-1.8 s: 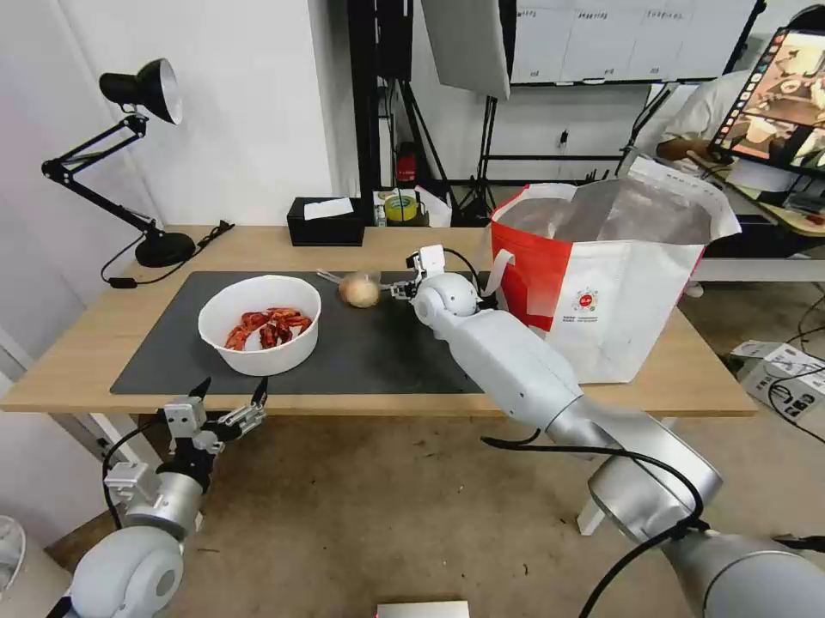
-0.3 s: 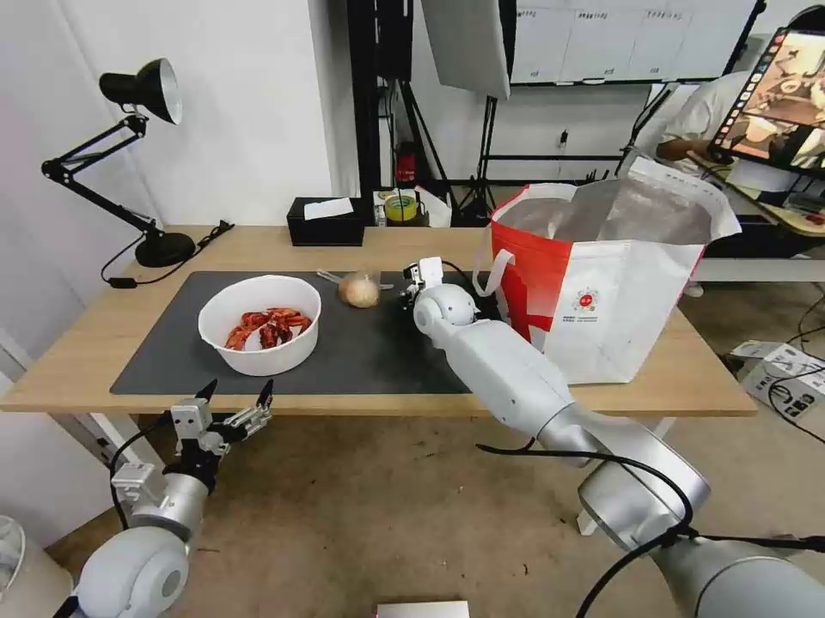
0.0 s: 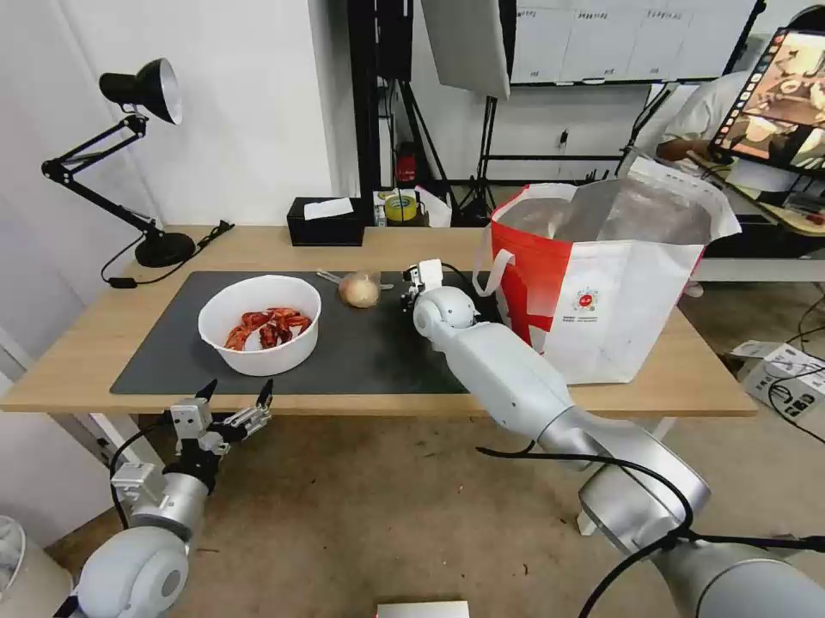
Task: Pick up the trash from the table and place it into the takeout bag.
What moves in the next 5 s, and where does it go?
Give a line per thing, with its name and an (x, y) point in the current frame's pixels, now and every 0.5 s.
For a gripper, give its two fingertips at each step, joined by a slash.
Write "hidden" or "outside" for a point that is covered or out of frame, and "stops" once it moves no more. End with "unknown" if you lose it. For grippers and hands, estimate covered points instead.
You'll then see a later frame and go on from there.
crumpled white tissue: hidden hidden (433, 281) (435, 252) (465, 195) (532, 145) (600, 157) (601, 169) hidden hidden hidden
robot's right gripper: (414, 295)/(414, 295) (424, 280)/(423, 280) (434, 285)/(434, 285) (424, 263)/(424, 263) (455, 188)/(454, 188) (553, 147)/(553, 147) (597, 163)/(596, 163) (600, 178)/(586, 176) (614, 183)/(562, 180) (562, 169)/(498, 172) (494, 227)/(440, 246)

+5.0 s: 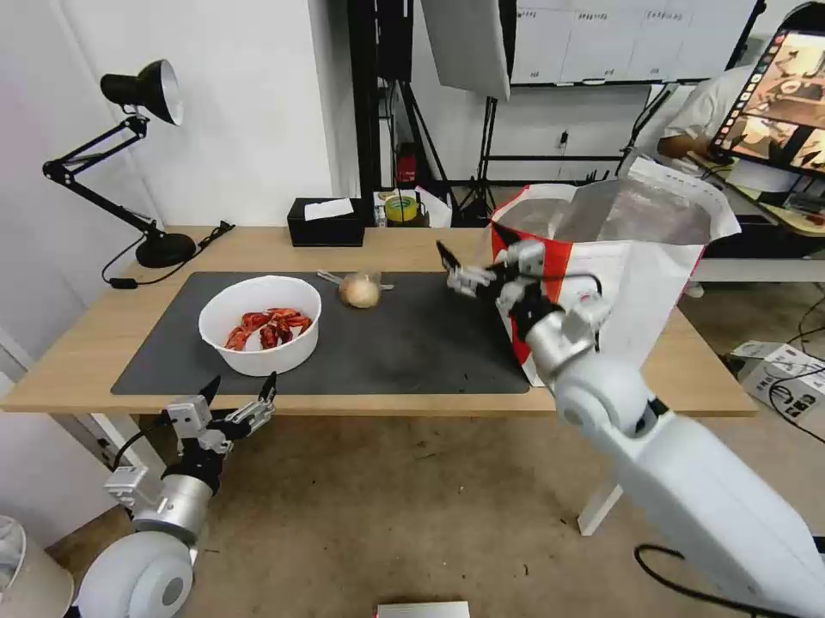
robot's left gripper: (220, 379)/(275, 373) (221, 384)/(275, 378) (221, 392)/(275, 386) (212, 398)/(267, 393) (213, 404)/(269, 398) (211, 402)/(267, 397) (206, 401)/(263, 396) (202, 405)/(259, 400) (200, 406)/(258, 400) stops
robot's right gripper: (494, 227)/(440, 246) (524, 305)/(471, 327) (540, 359)/(485, 378) (543, 381)/(489, 397) (543, 393)/(488, 409) (516, 367)/(464, 386) (453, 301)/(403, 323) (415, 251)/(367, 270) (392, 246)/(348, 259) (385, 263)/(345, 277) (380, 275)/(342, 289)

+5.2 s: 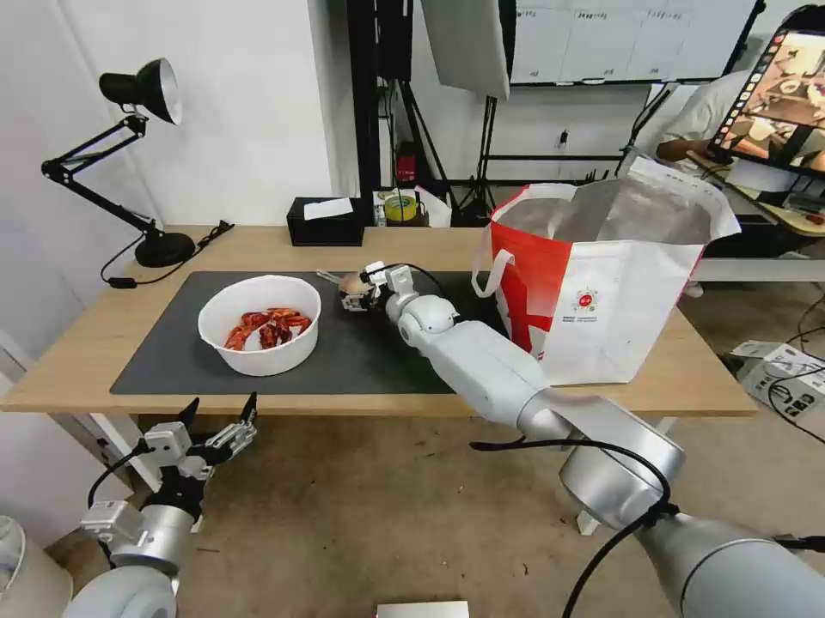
bun in clear plastic wrapper: (358, 288) (355, 287) (358, 279) (373, 266) (431, 228) (512, 172) (588, 141) (606, 167) hidden hidden hidden
robot's left gripper: (199, 402)/(255, 394) (200, 403)/(257, 396) (201, 404)/(258, 397) (208, 404)/(265, 397) (210, 404)/(266, 398) (205, 401)/(263, 394) (210, 399)/(268, 393) (217, 399)/(275, 393) (225, 398)/(282, 393) stops
robot's right gripper: (380, 279)/(342, 294) (373, 292)/(348, 302) (363, 286)/(358, 288) (384, 273)/(380, 274) (436, 241)/(432, 243) (523, 182)/(519, 183) (602, 145)/(597, 145) (613, 190)/(600, 191) (633, 199)/(583, 202) (638, 205)/(572, 209) (619, 200)/(554, 208)

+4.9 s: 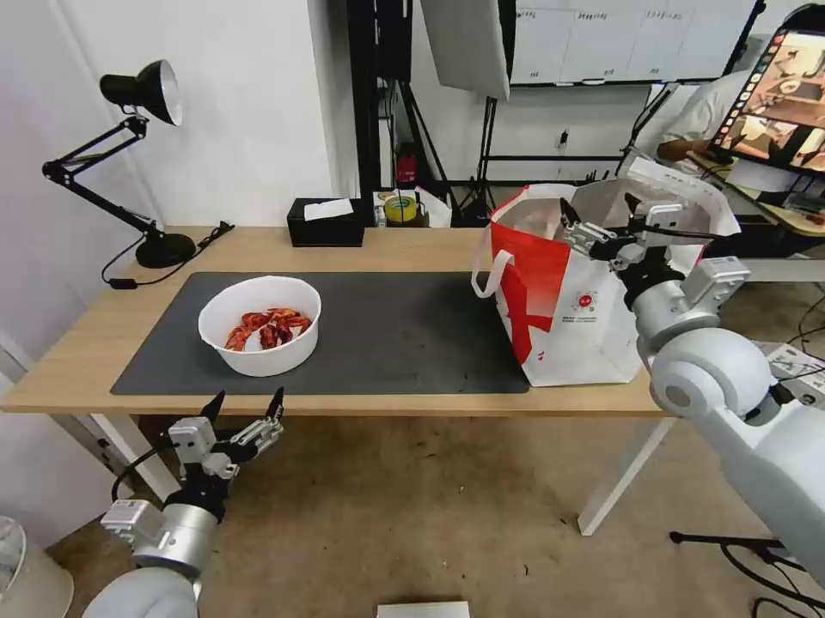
robot's left gripper: (224, 395)/(281, 389) (212, 399)/(270, 392) (207, 402)/(266, 395) (210, 402)/(268, 396) (206, 395)/(265, 389) (188, 316)/(246, 310) (192, 299)/(243, 288) (178, 318)/(230, 305) (175, 340)/(228, 323) (183, 343)/(235, 326) (186, 348)/(234, 331)
robot's right gripper: (626, 197)/(560, 202) (589, 259)/(524, 273) (585, 340)/(523, 350) (583, 393)/(523, 399) (579, 402)/(519, 407) stops

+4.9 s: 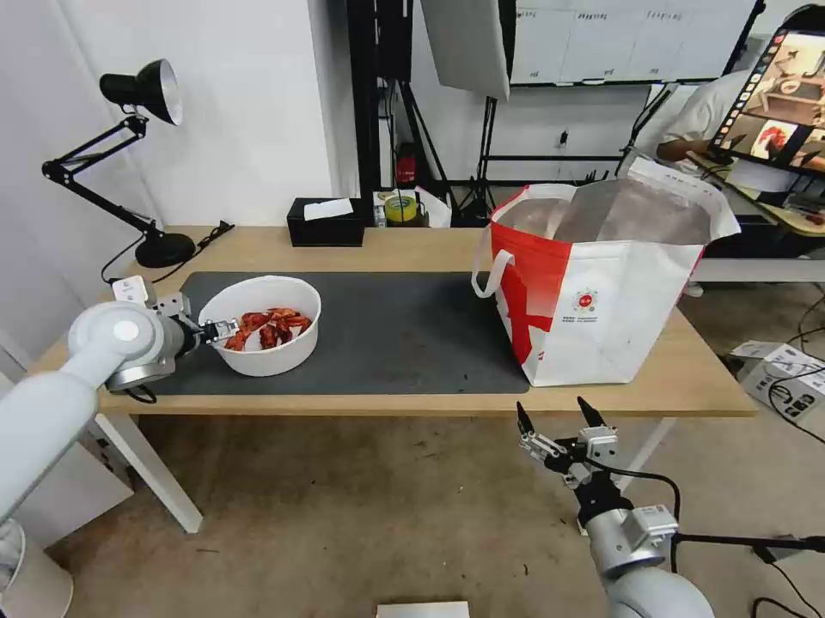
white bowl with crayfish shells: (260, 324) (260, 324) (260, 330) (281, 322) (347, 238) (440, 166) (514, 153) (552, 153) (560, 164) (574, 174) (585, 207)
robot's left gripper: (187, 347)/(237, 329) (201, 345)/(229, 336) (216, 345)/(218, 344) (236, 318)/(236, 318) (298, 236)/(298, 236) (379, 161)/(379, 161) (449, 154)/(449, 154) (479, 147)/(479, 147) (489, 159)/(490, 159) (505, 162)/(505, 162) (517, 198)/(517, 198)

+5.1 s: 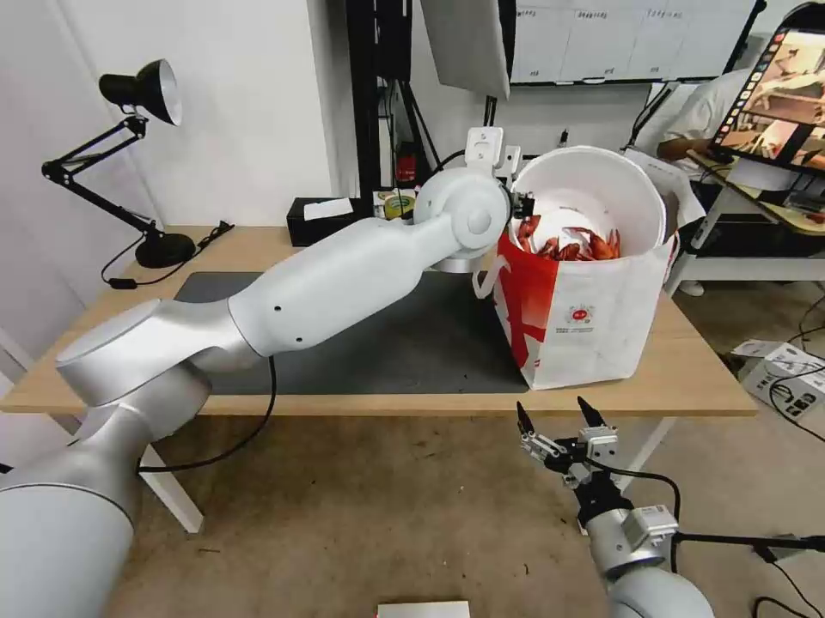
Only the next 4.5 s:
white bowl with crayfish shells: (588, 214) (567, 261) stops
robot's left gripper: (519, 204)/(522, 204) (509, 223)/(546, 226) (488, 213)/(549, 214) (462, 182)/(523, 181) (392, 213)/(446, 217) (317, 256)/(368, 270) (266, 290)/(319, 305) (200, 355)/(257, 363) (184, 380)/(243, 385) (180, 382)/(240, 385)

